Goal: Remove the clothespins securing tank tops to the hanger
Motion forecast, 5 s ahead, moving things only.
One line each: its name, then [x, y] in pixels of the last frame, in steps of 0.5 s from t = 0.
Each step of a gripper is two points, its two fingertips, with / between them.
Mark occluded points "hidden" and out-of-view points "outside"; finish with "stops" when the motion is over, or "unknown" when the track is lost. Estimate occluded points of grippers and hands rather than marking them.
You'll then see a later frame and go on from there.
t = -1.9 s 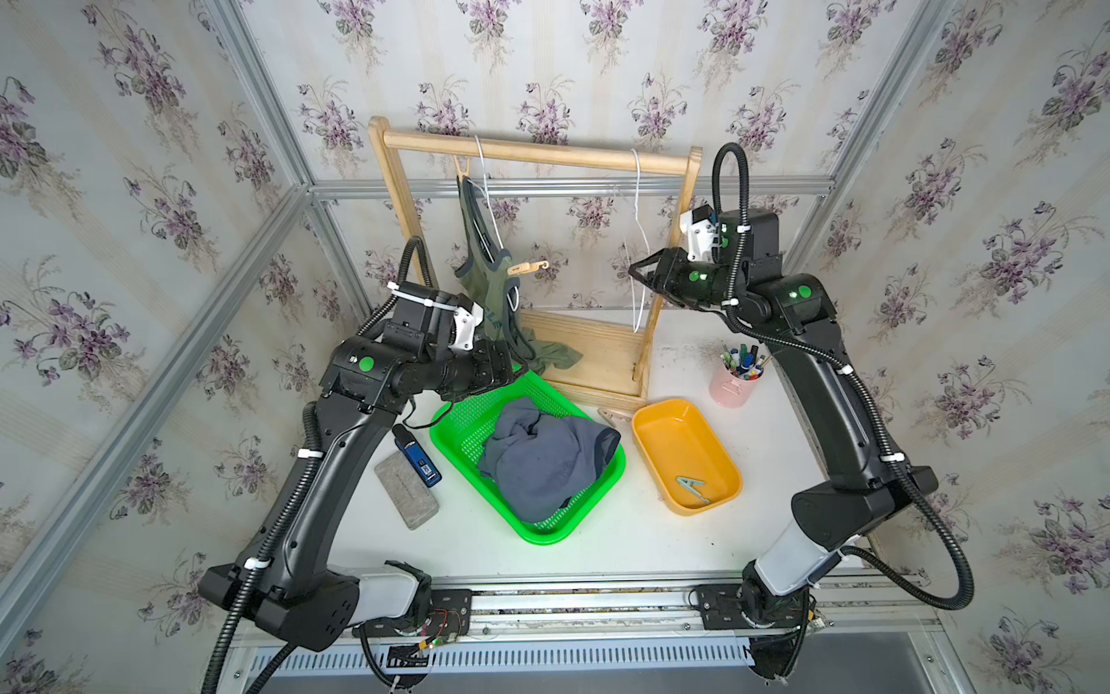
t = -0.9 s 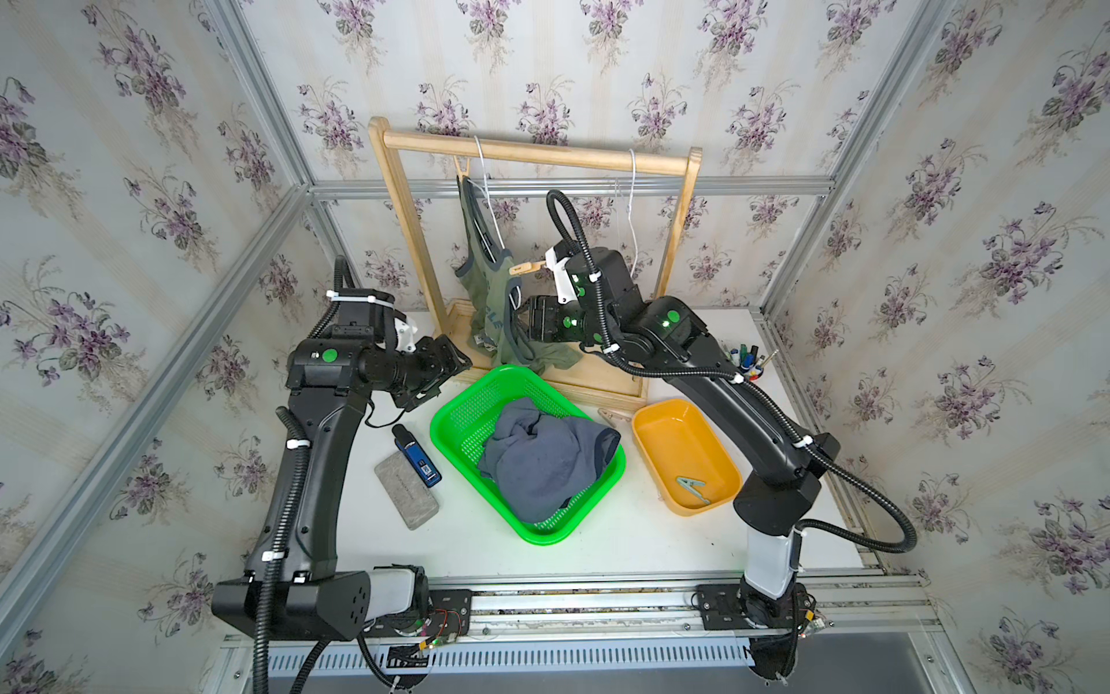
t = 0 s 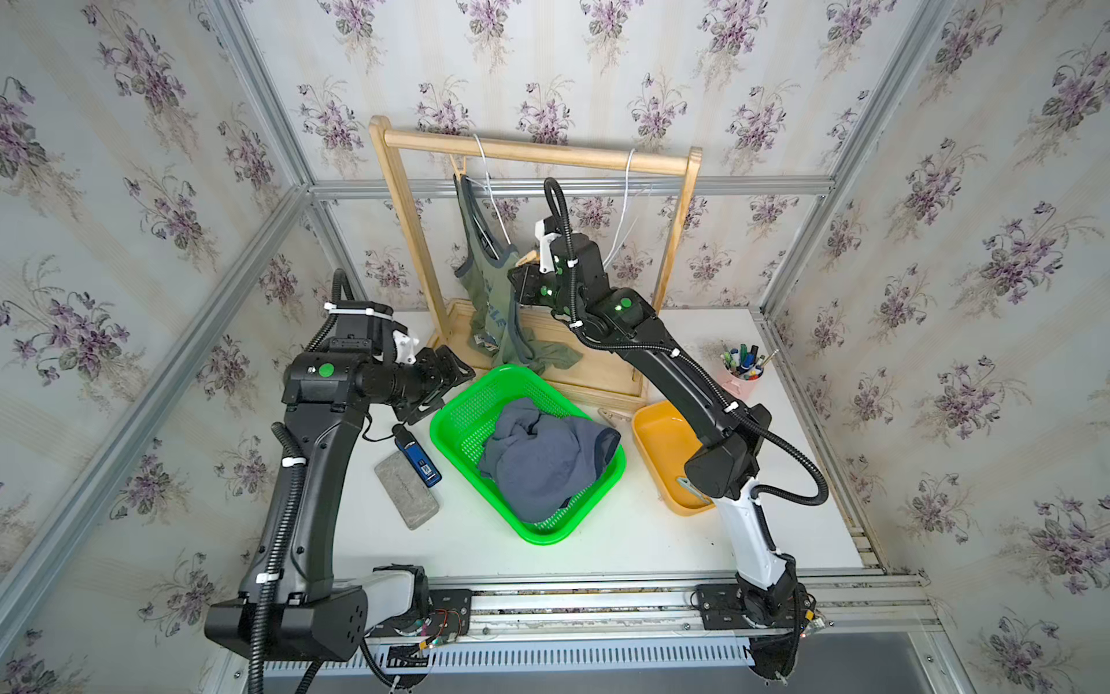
green tank top: [498, 300] [501, 302] [506, 316] [513, 333] [517, 357] [515, 369] [513, 373] [514, 378] [519, 382] [524, 385] [530, 385]
white wire hanger: [494, 239] [503, 238] [494, 257] [508, 288] [513, 333] [510, 355] [506, 361] [506, 367] [513, 369] [520, 371] [532, 368]
pale orange clothespin: [527, 259] [531, 248] [527, 252] [548, 274] [570, 331] [573, 360] [570, 369] [570, 379] [583, 390] [595, 401] [595, 379]
pale orange clothespin: [458, 165] [477, 168] [449, 227] [468, 269] [462, 312] [453, 331] [451, 336] [450, 337] [451, 331] [453, 324] [455, 359]
robot's left gripper: [444, 398]/[471, 373] [443, 392]/[470, 367] [438, 381]/[466, 356] [433, 355]/[460, 328] [431, 332]/[458, 296] [442, 349]/[467, 317] [446, 345]/[460, 329] [451, 341]/[456, 336] [450, 329]/[453, 325] [449, 316]/[453, 312] [443, 330]/[448, 327]
robot's right gripper: [509, 274]/[515, 274] [516, 267]/[518, 267] [521, 278]/[523, 278] [546, 308]/[548, 307] [571, 370]/[572, 369] [570, 392]/[571, 391] [570, 403]/[571, 402] [567, 406]/[569, 405] [583, 418]/[585, 417] [585, 434]/[586, 433] [594, 430]/[595, 429]

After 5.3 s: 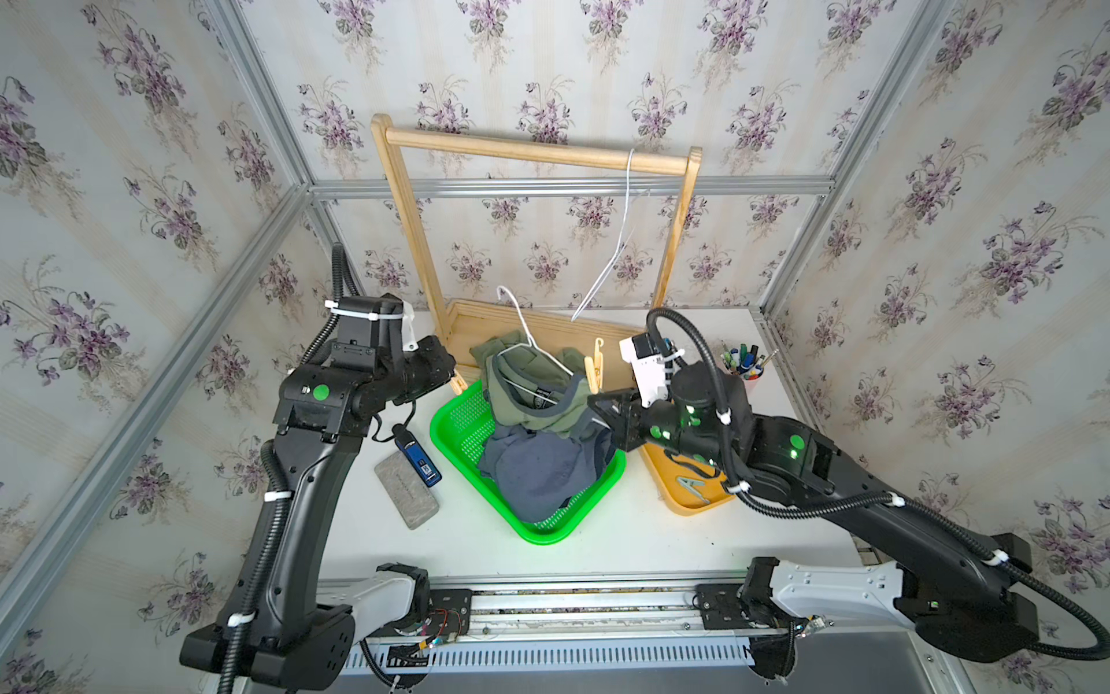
white wire hanger: [539, 366] [541, 330] [545, 319] [557, 307] [560, 314] [535, 343] [519, 367] [506, 384] [506, 390] [501, 398] [497, 406]
pale orange clothespin: [595, 366] [578, 316] [585, 297] [595, 279] [598, 290] [581, 318] [569, 349] [565, 374] [568, 387] [561, 396] [555, 406]
pale orange clothespin: [456, 380] [557, 430] hidden hidden hidden [689, 448] [689, 448] hidden hidden hidden hidden
robot's left gripper: [447, 362]/[452, 359] [557, 410]/[562, 409] [627, 425]/[633, 425] [665, 435]/[670, 433] [664, 460]/[705, 445] [626, 431]/[670, 422] [420, 401]/[459, 373] [420, 414]/[454, 377] [428, 409]/[454, 371] [441, 401]/[454, 381] [450, 393]/[456, 382]
robot's right gripper: [591, 400]/[593, 399] [577, 346]/[578, 346] [585, 326]/[586, 326] [595, 308]/[596, 308] [601, 318]/[602, 318] [592, 339]/[593, 339] [566, 384]/[567, 384] [564, 412]/[565, 411] [567, 424]/[568, 424] [568, 430]/[569, 430] [555, 439]/[556, 438]

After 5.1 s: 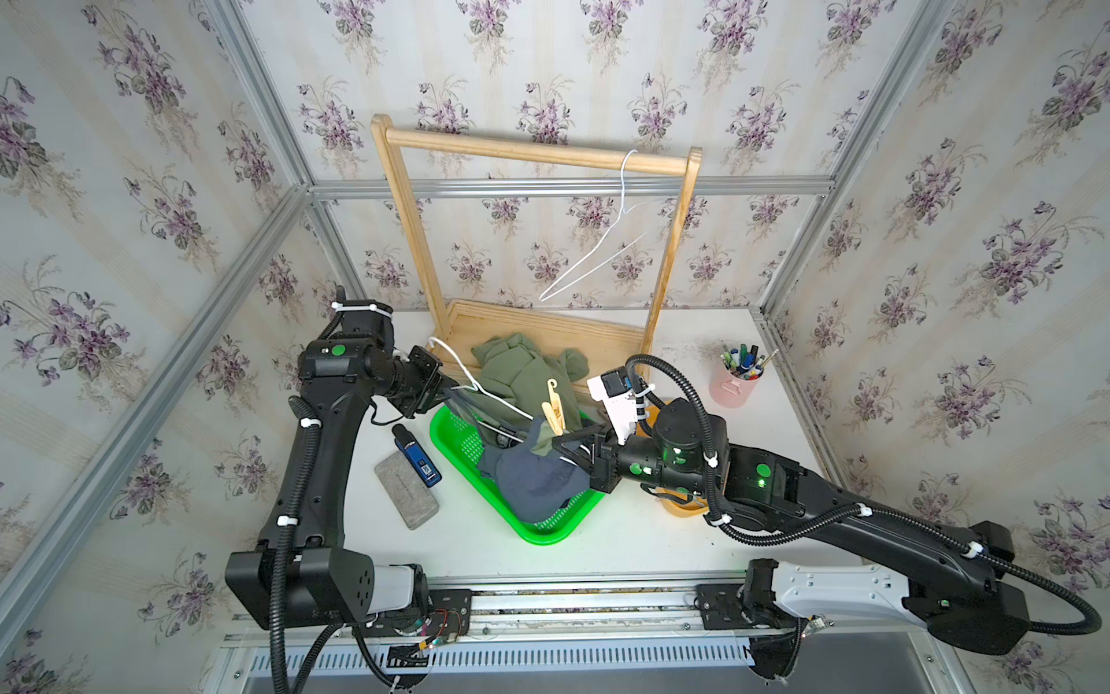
green tank top: [520, 389] [524, 390] [525, 406] [525, 409] [525, 413] stops
white wire hanger: [496, 408] [489, 427] [493, 439] stops
pale orange clothespin: [553, 408] [541, 432] [541, 460] [537, 463] [535, 468] [530, 475] [535, 464] [564, 445] [668, 434] [676, 460] [659, 453]
robot's right gripper: [555, 441]/[556, 440] [554, 456]/[561, 450] [561, 464]/[580, 450] [551, 469]/[571, 461] [531, 470]/[548, 472] [515, 470]/[525, 473] [522, 472]/[526, 473] [555, 436]/[559, 437] [664, 432]/[670, 436] [670, 440]/[699, 452] [572, 425]/[599, 419]

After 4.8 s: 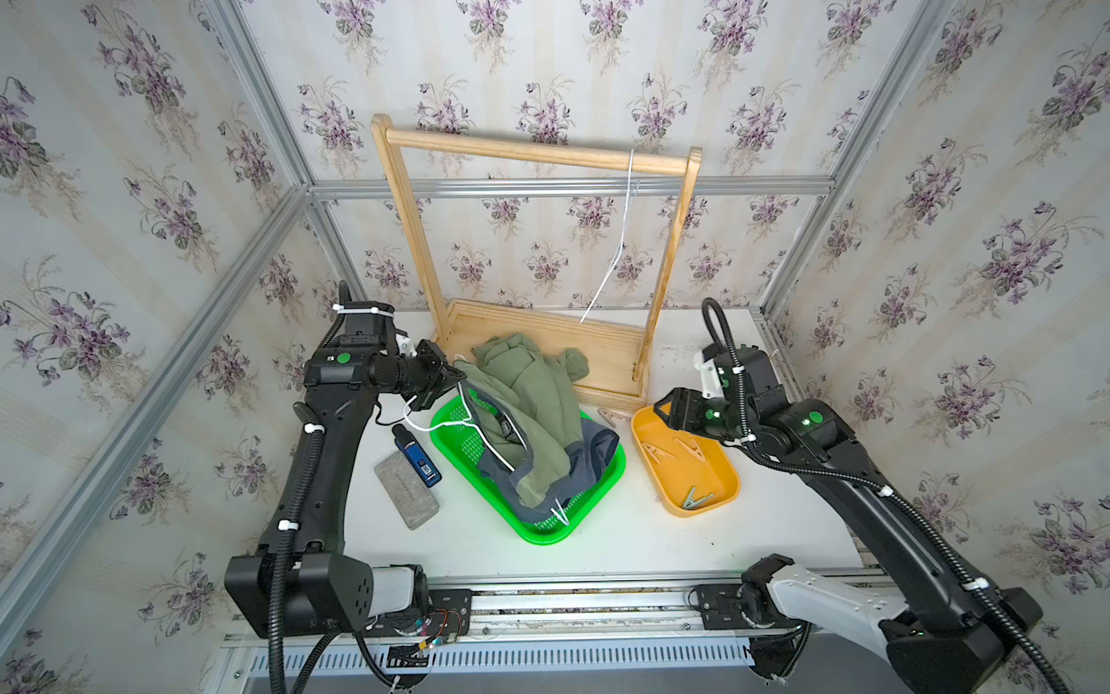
white wire hanger: [491, 444] [490, 442] [488, 435] [486, 428] [486, 427] [487, 418] [492, 421] [494, 424] [495, 424] [497, 420] [486, 409]
robot's left gripper: [462, 376]/[463, 375] [459, 380]/[460, 378] [455, 376]/[456, 374] [451, 365]/[452, 363] stops
robot's right gripper: [656, 409]/[684, 416] [484, 446]/[507, 435] [528, 476]/[534, 473] [567, 494]/[570, 492] [553, 480]/[573, 472] [550, 491]/[558, 486] [566, 496]/[583, 488] [554, 474]/[572, 465] [495, 433]/[516, 421] [515, 436]/[517, 435] [501, 436]/[503, 435]

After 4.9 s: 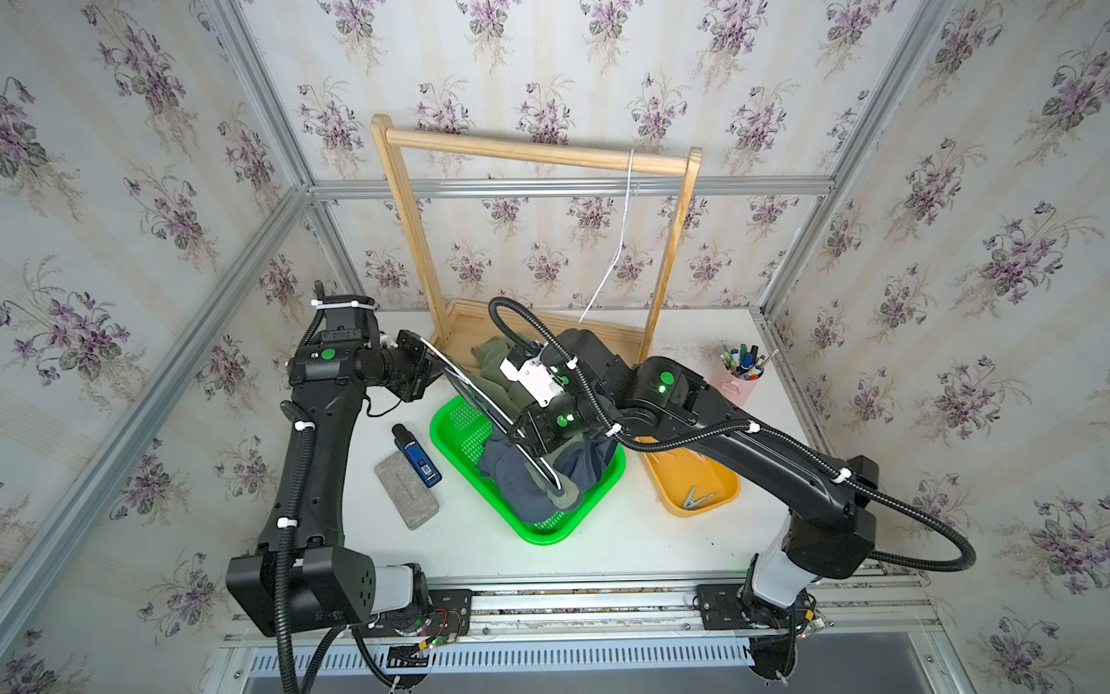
white wire hanger: [491, 413] [481, 402] [499, 405] [523, 415] [544, 394] [570, 321] [584, 266] [589, 259] [593, 253] [590, 247] [581, 243]
robot's left gripper: [448, 364]/[448, 363] [442, 354]/[442, 353] [448, 362]/[450, 358] [453, 370]/[455, 367] [455, 378]/[457, 375] [477, 407]/[478, 404] [480, 421]/[501, 396] [491, 422]/[524, 395] [494, 428]/[526, 409] [511, 426]/[511, 426] [486, 436]/[519, 421]
robot's right gripper: [511, 433]/[512, 433] [481, 430]/[483, 430] [505, 417]/[507, 416] [536, 433]/[538, 432] [566, 425]/[567, 424] [566, 318]/[567, 318] [590, 252]/[591, 253] [589, 237]/[591, 238] [576, 248]/[592, 255] [572, 251]/[594, 256] [543, 420]/[569, 409]

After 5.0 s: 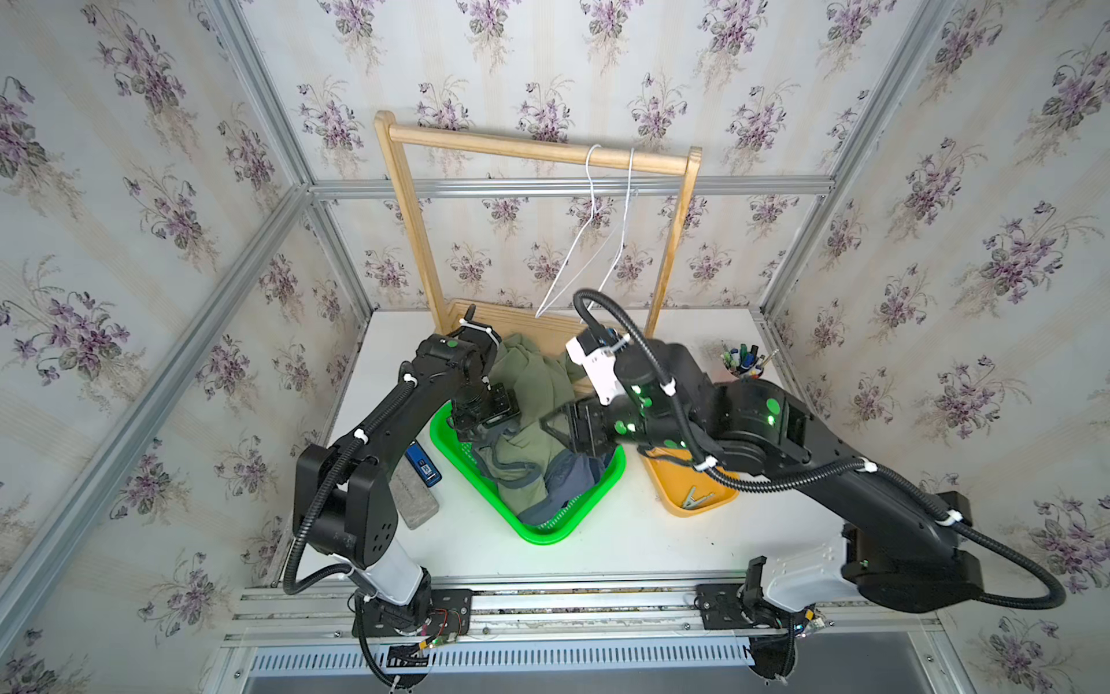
robot's left gripper: [486, 436]/[519, 421] [474, 430]/[514, 406] [466, 437]/[507, 414] [457, 447]/[498, 424] [438, 437]/[475, 408] [433, 425]/[470, 394] [433, 431]/[469, 399] [435, 436]/[470, 404] [430, 431]/[464, 399] [425, 424]/[458, 391] [425, 424]/[457, 389]
robot's right gripper: [543, 419]/[569, 408] [568, 445]/[596, 444] [535, 410]/[560, 413] [531, 406]/[534, 407] [518, 385]/[520, 384] [499, 387]/[529, 381] [513, 411]/[548, 408] [510, 402]/[512, 402] [512, 345]/[513, 345] [496, 282]/[497, 282] [502, 302]/[503, 301]

